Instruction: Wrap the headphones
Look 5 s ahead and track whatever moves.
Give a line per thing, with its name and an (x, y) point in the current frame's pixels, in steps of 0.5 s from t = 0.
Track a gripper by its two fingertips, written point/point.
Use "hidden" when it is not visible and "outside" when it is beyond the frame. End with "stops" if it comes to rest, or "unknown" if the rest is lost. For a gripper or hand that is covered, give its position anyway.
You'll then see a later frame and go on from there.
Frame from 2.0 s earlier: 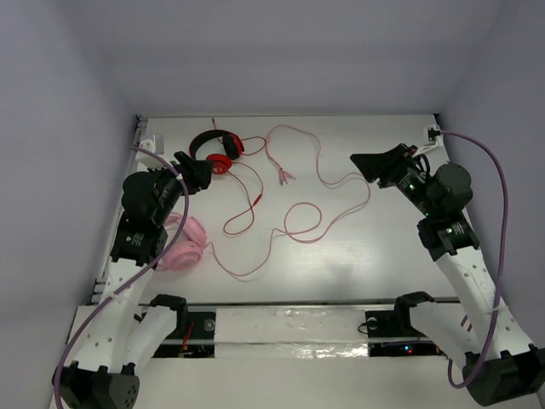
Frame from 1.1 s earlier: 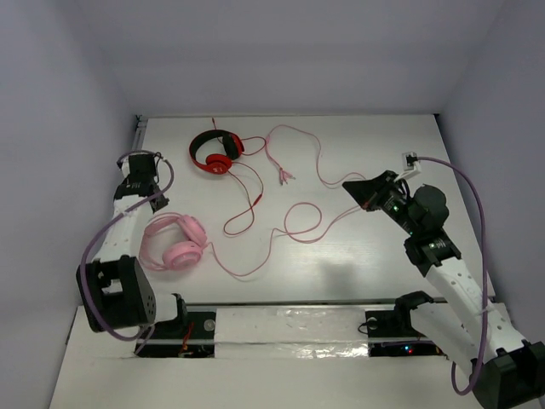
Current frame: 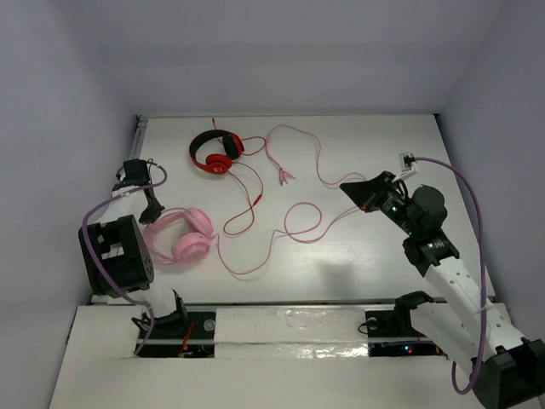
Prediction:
pink headphones: (178, 236) (178, 236) (178, 236) (180, 235) (186, 228) (195, 218) (197, 216) (197, 214) (205, 198) (234, 178) (242, 147)
pink headphone cable: (298, 204) (298, 204) (298, 204) (298, 203) (299, 202) (300, 201) (301, 200) (301, 200) (302, 197) (308, 195) (311, 189)
robot's left gripper: (151, 222)/(154, 221) (152, 205)/(154, 203) (141, 222)/(155, 214) (143, 231)/(163, 222) (150, 230)/(153, 229) (160, 218)/(170, 212) (150, 219)/(167, 209) (160, 229)/(174, 221) (172, 219)/(175, 217) (197, 182)/(200, 181) (207, 140)/(210, 139)
robot's right gripper: (340, 184)/(340, 184) (335, 188)/(335, 188) (335, 189)/(335, 189) (333, 190)/(335, 190) (333, 190)/(334, 190) (332, 190)/(333, 190) (331, 190)/(333, 190) (330, 191)/(331, 191) (331, 189)/(332, 189) (320, 196)/(320, 196) (299, 202)/(309, 191)

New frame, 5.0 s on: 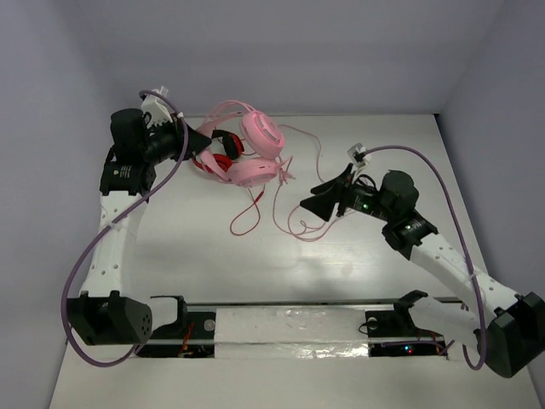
pink headphones: (242, 147) (247, 154) (247, 156) (245, 156) (235, 136) (225, 115) (219, 107) (231, 134) (251, 166) (267, 192) (272, 202)
pink headphone cable: (311, 189) (313, 189) (313, 189) (313, 189) (310, 185) (307, 181) (305, 178) (305, 180) (306, 183) stops
robot's left gripper: (207, 140)/(211, 139) (214, 151)/(217, 150) (215, 147)/(218, 147) (218, 159)/(220, 158) (206, 127)/(207, 125) (200, 109)/(201, 108) (196, 107)/(197, 105) (205, 163)/(207, 160) (220, 177)/(223, 175) (231, 186)/(234, 185) (238, 188)/(241, 188)
robot's right gripper: (299, 202)/(309, 191) (294, 197)/(305, 184) (283, 209)/(288, 202) (277, 211)/(284, 203) (278, 187)/(286, 180) (275, 199)/(282, 192) (278, 205)/(278, 205) (290, 216)/(290, 216) (283, 219)/(283, 219) (301, 204)/(301, 204) (314, 180)/(314, 180)

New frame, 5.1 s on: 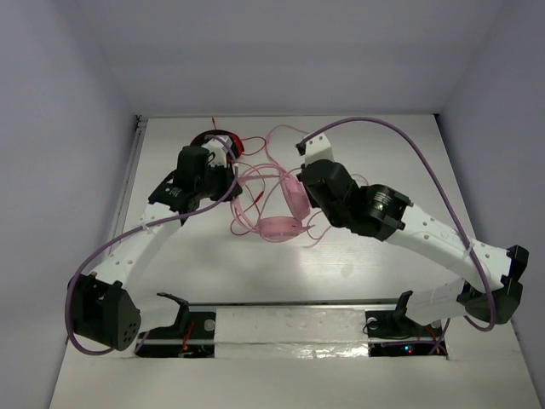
pink headphones: (272, 204) (279, 213) (285, 203) (287, 181) (283, 166) (277, 151) (266, 131) (249, 113) (240, 106) (234, 112) (245, 141)
pink headphone cable: (305, 186) (304, 187) (306, 185) (306, 178) (304, 172) (303, 167) (299, 161) (292, 157) (284, 160) (269, 169) (272, 175)
robot's left gripper: (239, 190)/(242, 190) (252, 195)/(255, 196) (261, 179)/(263, 180) (261, 157)/(264, 158) (257, 140)/(259, 140) (253, 121)/(255, 121) (238, 104)/(240, 104) (222, 93)/(223, 93) (217, 95)/(219, 94) (195, 120)/(198, 118) (199, 144)/(203, 142)
robot's right gripper: (315, 178)/(315, 178) (321, 169)/(321, 169) (315, 179)/(315, 179) (297, 187)/(305, 183) (282, 194)/(294, 185) (277, 194)/(290, 186) (281, 201)/(293, 194) (285, 205)/(292, 201) (287, 214)/(287, 214) (271, 237)/(271, 237) (278, 221)/(278, 221)

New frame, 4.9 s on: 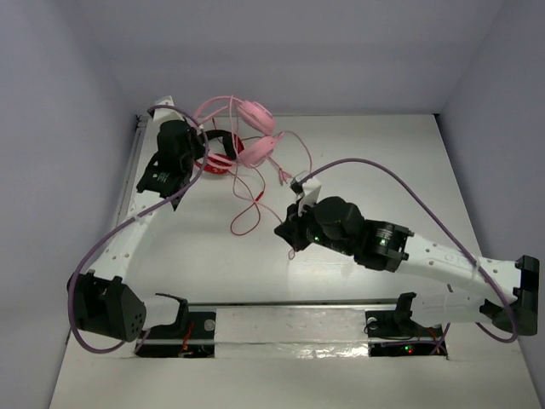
pink headphones: (238, 133) (274, 171) (277, 203) (279, 207) (283, 201) (274, 170) (272, 168) (268, 152) (261, 110) (246, 89) (249, 119)
pink headphone cable: (269, 175) (284, 179) (290, 186) (292, 187) (292, 184) (288, 167) (285, 165) (283, 157) (277, 145) (267, 139) (265, 155)
robot's left gripper: (195, 139)/(198, 137) (241, 163)/(245, 163) (240, 184)/(244, 185) (250, 183)/(253, 185) (258, 173)/(261, 174) (248, 141)/(250, 142) (249, 134)/(251, 135) (245, 115)/(247, 116) (231, 104)/(234, 103) (217, 100)/(219, 97) (211, 126)/(214, 124)
robot's right gripper: (275, 228)/(275, 228) (295, 197)/(295, 197) (326, 171)/(326, 171) (323, 170)/(323, 170) (298, 180)/(304, 177) (282, 198)/(291, 194) (277, 190)/(287, 185) (281, 198)/(281, 198) (274, 219)/(274, 219) (279, 253)/(279, 253) (269, 256)/(269, 256)

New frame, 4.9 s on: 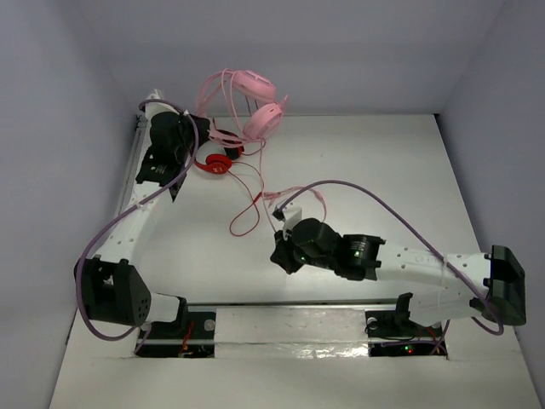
pink headphones: (242, 108) (277, 160) (282, 205) (281, 223) (285, 220) (287, 195) (280, 160) (271, 137) (260, 104) (240, 82) (256, 124)
pink headphone cable: (261, 149) (281, 176) (286, 206) (286, 219) (291, 212) (292, 185) (285, 153) (275, 136) (260, 126) (236, 117) (263, 156)
robot's left gripper: (205, 122)/(208, 120) (236, 155)/(240, 155) (255, 190)/(259, 191) (248, 194)/(252, 196) (255, 186)/(258, 188) (260, 154)/(263, 156) (253, 120)/(255, 121) (247, 101)/(248, 102) (227, 94)/(229, 93) (198, 95)/(200, 92) (216, 129)/(220, 128)
robot's right gripper: (271, 257)/(271, 257) (280, 231)/(280, 231) (307, 210)/(307, 210) (328, 197)/(328, 197) (326, 189)/(327, 189) (300, 186)/(308, 183) (291, 188)/(298, 185) (285, 195)/(286, 195) (272, 212)/(274, 211) (264, 250)/(266, 248) (274, 251)/(277, 249)

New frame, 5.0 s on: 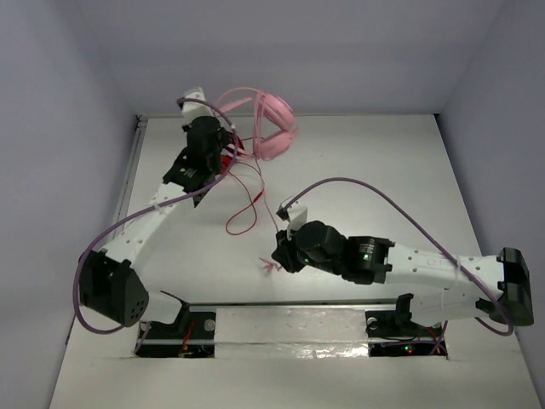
pink headphones: (255, 124) (279, 182) (279, 222) (286, 232) (290, 223) (295, 218) (297, 205) (298, 190) (292, 172) (283, 162) (280, 170)
pink headphone cable: (263, 156) (285, 187) (284, 221) (291, 226) (294, 218) (295, 209) (295, 194) (293, 179) (284, 172) (275, 168) (273, 175)
robot's left gripper: (212, 126)/(216, 125) (247, 163)/(251, 164) (245, 192)/(248, 194) (258, 196)/(261, 198) (265, 184)/(267, 187) (275, 176)/(277, 178) (273, 166)/(276, 168) (270, 155)/(272, 156) (264, 161)/(266, 160) (249, 160)/(250, 158) (242, 171)/(245, 169)
robot's right gripper: (273, 253)/(275, 251) (305, 211)/(308, 209) (328, 205)/(332, 203) (333, 193)/(337, 192) (317, 186)/(320, 185) (310, 187)/(320, 184) (308, 196)/(314, 194) (309, 199)/(309, 199) (297, 210)/(298, 210) (274, 216)/(274, 216) (265, 223)/(265, 223)

